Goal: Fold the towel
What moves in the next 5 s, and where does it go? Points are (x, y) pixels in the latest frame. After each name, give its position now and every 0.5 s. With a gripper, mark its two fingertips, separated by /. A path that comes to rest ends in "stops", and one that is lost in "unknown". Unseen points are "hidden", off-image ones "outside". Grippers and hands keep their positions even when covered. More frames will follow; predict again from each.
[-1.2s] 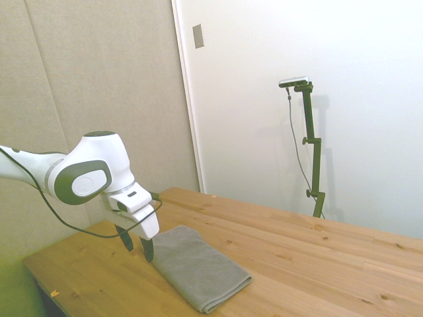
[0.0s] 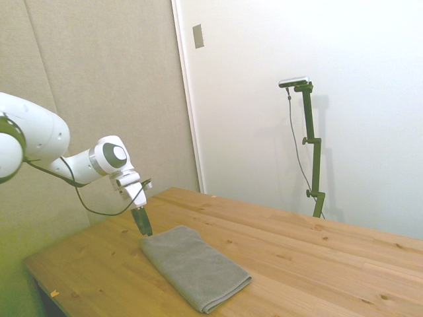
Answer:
gray towel: (195, 266) (195, 266) (195, 266) (195, 265) (195, 265) (195, 265) (189, 261) (183, 257) (186, 254) (194, 256) (199, 266)
gripper: (150, 233)/(145, 233) (159, 228)/(154, 230) (160, 232)/(155, 236) (165, 236)/(159, 240) (165, 237)/(159, 240) (162, 240)/(159, 241) (154, 235)/(153, 235) (147, 225)/(147, 225) (163, 211)/(163, 211) (184, 225)/(184, 225) (200, 248)/(200, 248)

